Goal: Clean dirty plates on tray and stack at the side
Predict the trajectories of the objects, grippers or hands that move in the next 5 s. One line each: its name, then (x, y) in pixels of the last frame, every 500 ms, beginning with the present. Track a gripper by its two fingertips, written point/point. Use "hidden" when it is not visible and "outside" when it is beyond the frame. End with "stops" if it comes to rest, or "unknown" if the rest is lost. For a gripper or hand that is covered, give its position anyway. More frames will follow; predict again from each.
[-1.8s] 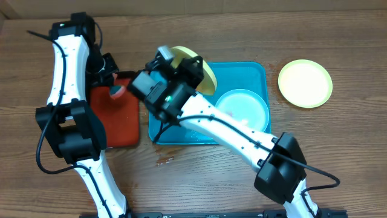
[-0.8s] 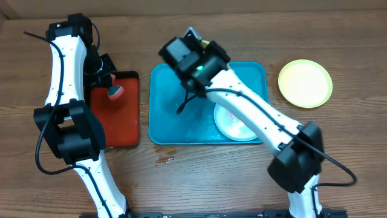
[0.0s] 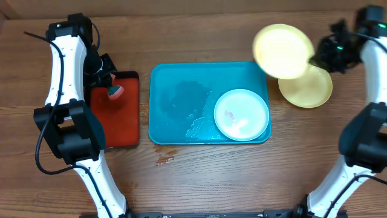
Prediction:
yellow plate: (284, 51) (313, 74) (305, 83) stops
light blue plate: (241, 115) (241, 115) (241, 115) (241, 115) (238, 115) (213, 108) (201, 104) (195, 102) (195, 99) (195, 98) (198, 100)
red and green sponge: (114, 87) (114, 87) (114, 87) (114, 87) (114, 87) (114, 87) (116, 89) (126, 91) (165, 94) (190, 97) (195, 100)
robot's left gripper: (110, 86)/(111, 86) (110, 86)/(111, 86) (110, 85)/(111, 85) (110, 85)/(111, 85) (110, 85)/(111, 85) (110, 85)/(111, 85) (115, 86)/(115, 86) (125, 89)/(125, 89) (176, 88)/(176, 88) (186, 89)/(187, 89) (196, 98)/(196, 98)
robot's right gripper: (311, 63)/(311, 63) (335, 86)/(338, 89) (294, 77)/(306, 84) (240, 95)/(256, 87) (248, 106)/(261, 100) (238, 102)/(238, 102) (221, 98)/(222, 98) (221, 96)/(221, 96) (219, 95)/(219, 95) (227, 98)/(227, 98) (226, 98)/(226, 98)

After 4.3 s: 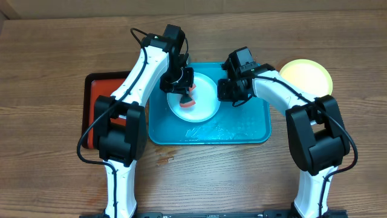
red and green sponge: (188, 96) (193, 99) (195, 101) (181, 85) (193, 90) (190, 92) (190, 93) (186, 95) (182, 97) (196, 97) (183, 100)
robot's left gripper: (187, 92)/(187, 92) (190, 91)/(190, 91) (192, 97)/(193, 97) (179, 82)/(179, 82) (192, 87)/(193, 87) (188, 90)/(191, 90) (189, 91)/(190, 91) (192, 94)/(193, 94) (169, 95)/(170, 95) (198, 91)/(198, 91) (176, 102)/(176, 102)

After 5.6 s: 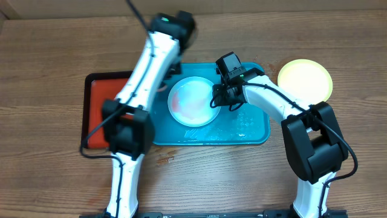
light blue plate: (194, 102) (194, 102) (195, 102) (198, 90) (189, 87) (186, 95) (241, 71) (294, 78) (302, 81) (305, 82) (305, 82)
red and green sponge: (162, 81) (116, 101) (116, 108) stops
robot's left gripper: (159, 79)/(159, 79) (112, 102)/(112, 102) (104, 110)/(113, 104) (103, 97)/(124, 83) stops
robot's right gripper: (222, 99)/(222, 99) (222, 99)/(222, 99) (223, 99)/(223, 99) (220, 75)/(220, 75) (196, 65)/(196, 65) (190, 76)/(190, 76) (262, 56)/(262, 56) (322, 79)/(322, 79) (338, 77)/(343, 80) (318, 77)/(338, 91) (316, 65)/(341, 74)

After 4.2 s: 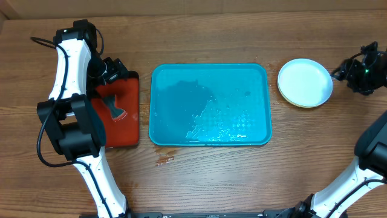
robot's right gripper: (331, 75)/(347, 83) (311, 76)/(330, 89) (294, 72)/(322, 71) (253, 119)/(278, 107) (256, 116)/(283, 114) (263, 115)/(288, 114) (273, 118)/(298, 116) (291, 116)/(317, 118) (287, 119)/(313, 123) stops

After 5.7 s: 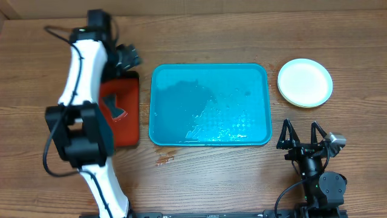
robot's left gripper: (117, 73)/(142, 60) (135, 88)/(164, 89) (120, 115)/(151, 116) (113, 128)/(144, 127) (108, 129)/(140, 127) stops

